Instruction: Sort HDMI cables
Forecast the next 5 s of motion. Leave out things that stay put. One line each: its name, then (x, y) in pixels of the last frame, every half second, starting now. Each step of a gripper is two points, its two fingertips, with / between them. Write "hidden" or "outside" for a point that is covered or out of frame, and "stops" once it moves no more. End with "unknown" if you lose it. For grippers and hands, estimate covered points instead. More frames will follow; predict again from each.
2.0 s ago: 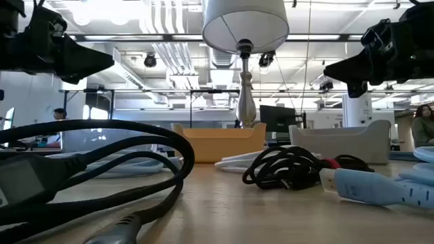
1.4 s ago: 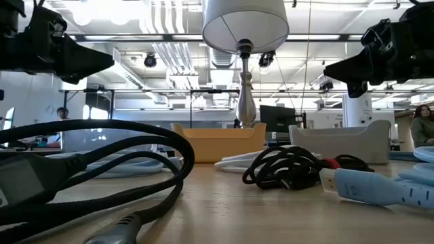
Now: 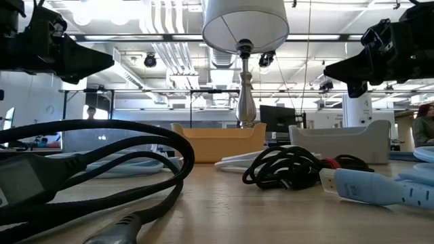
robot's left gripper: (113, 70)/(111, 67) (113, 70)/(111, 67) (113, 70)/(111, 67) (113, 70)/(111, 67) (113, 70)/(111, 67) (113, 70)/(111, 67) (113, 70)/(111, 66) (112, 44)/(111, 38) (118, 18)/(117, 10) (145, 40)/(144, 33) (152, 73)/(149, 68)
robot's right gripper: (324, 71)/(323, 74) (324, 71)/(323, 74) (324, 71)/(323, 73) (324, 71)/(323, 74) (324, 71)/(323, 74) (324, 72)/(323, 74) (324, 70)/(323, 72) (322, 45)/(321, 49) (308, 6)/(305, 15) (273, 41)/(273, 48) (252, 61)/(251, 68)

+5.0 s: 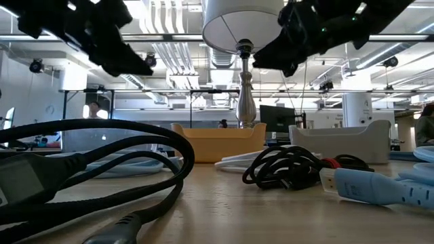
light blue coiled HDMI cable: (114, 165) (114, 165) (114, 165) (132, 136) (131, 95) (126, 98) (122, 113) (118, 125) (116, 132) (115, 138) (114, 140)
robot's left gripper: (152, 73)/(149, 68) (150, 123)/(146, 123) (138, 162)/(133, 165) (148, 142)/(147, 142) (143, 78)/(143, 79) (116, 72)/(117, 74) (108, 101)/(109, 103) (105, 107)/(107, 109) (103, 103)/(108, 109) (101, 101)/(105, 107) (125, 89)/(124, 85)
robot's right gripper: (252, 61)/(251, 68) (234, 88)/(235, 93) (229, 82)/(229, 87) (229, 82)/(229, 86) (229, 82)/(229, 88) (229, 83)/(229, 87) (229, 83)/(229, 87) (229, 83)/(229, 87) (229, 83)/(229, 87) (229, 77)/(229, 84) (230, 74)/(229, 82)

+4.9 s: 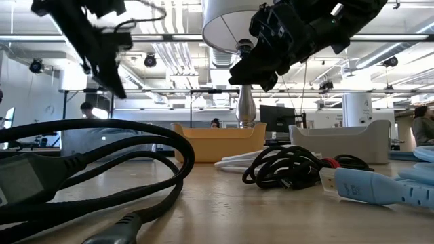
light blue coiled HDMI cable: hidden hidden hidden hidden hidden hidden hidden (115, 110) (108, 127) (108, 134) (108, 136)
robot's left gripper: (123, 94)/(125, 93) (64, 94)/(50, 83) outside outside outside (96, 95)/(94, 95) (120, 58)/(121, 59) (101, 91)/(103, 93) (95, 108)/(97, 110) (92, 110)/(96, 114) (106, 96)/(112, 101)

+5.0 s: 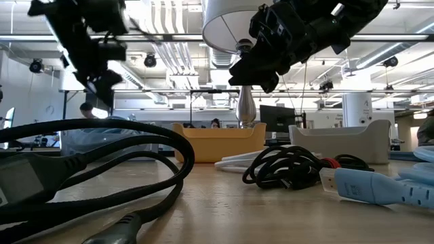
light blue coiled HDMI cable: (401, 182) (401, 182) (401, 182) (401, 182) (401, 182) (401, 182) (404, 184) (373, 112) (320, 89) (285, 81) (298, 88)
black cable with red strap: (304, 168) (304, 168) (304, 168) (304, 168) (304, 168) (304, 168) (304, 168) (304, 168) (276, 163) (258, 162) (261, 162)
robot's left gripper: (106, 96)/(112, 101) (133, 87)/(139, 89) (134, 89)/(139, 91) (130, 96)/(136, 98) (130, 97)/(135, 100) (130, 97)/(135, 100) (130, 97)/(135, 100) (139, 95)/(145, 96) (170, 64)/(173, 47) (175, 75)/(178, 55) (178, 89)/(180, 66)
robot's right gripper: (230, 73)/(229, 82) (274, 58)/(265, 72) (377, 93)/(362, 111) (399, 129)/(383, 140) outside/(407, 141) outside/(425, 162) outside/(423, 176) (378, 90)/(376, 91) (294, 32)/(294, 32) (288, 14)/(287, 14) (303, 23)/(302, 23)

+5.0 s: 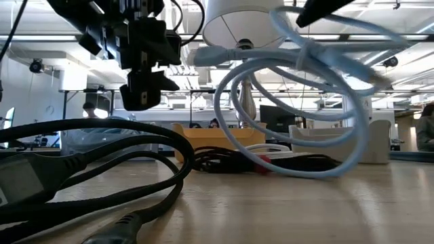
light blue coiled HDMI cable: (298, 88) (286, 73) (274, 60) (261, 47) (251, 41) (241, 40) (233, 41) (223, 43) (213, 54) (202, 51) (191, 48)
black cable with red strap: (261, 162) (256, 172) (243, 168) (230, 165) (225, 163) stops
black braided HDMI cable: (92, 181) (79, 180) stops
robot's left gripper: (178, 89)/(180, 66) (181, 74)/(180, 49) (182, 73)/(180, 48) (184, 70)/(175, 48) (209, 53)/(205, 34) (215, 27)/(209, 4) (213, 27)/(207, 3) (217, 33)/(212, 9) (215, 32)/(215, 30) (213, 40)/(213, 37) (184, 12)/(184, 10)
robot's right gripper: (303, 23)/(302, 23) outside outside outside outside (251, 13)/(251, 13) (237, 28)/(237, 28) (217, 18)/(217, 18) (218, 21)/(218, 20) (234, 6)/(235, 2) (239, 8)/(240, 4)

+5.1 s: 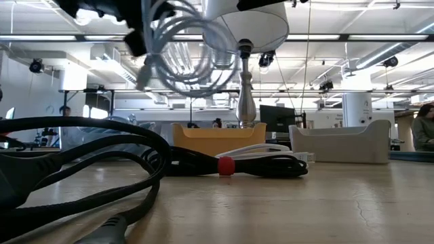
light blue coiled HDMI cable: (189, 47) (161, 67) (134, 88) (123, 97) (123, 99) (123, 100) (121, 101) (123, 102) (124, 102) (116, 107) (108, 112)
robot's left gripper: (172, 14)/(172, 12) (124, 47)/(125, 46) (121, 68)/(121, 67) (121, 69)/(121, 68) (121, 70)/(122, 69) (116, 75)/(117, 74) (106, 83)/(109, 77) (110, 60)/(112, 56) (134, 75)/(134, 72) (126, 80)/(126, 80) (108, 89)/(108, 89)
robot's right gripper: (240, 8)/(242, 4) (240, 8)/(242, 4) (220, 40)/(222, 39) (152, 75)/(152, 75) (131, 99)/(131, 99) (136, 88)/(136, 88) (136, 88)/(136, 88) (137, 88)/(137, 88) (139, 89)/(139, 89) (138, 94)/(138, 94) (136, 87)/(136, 87)

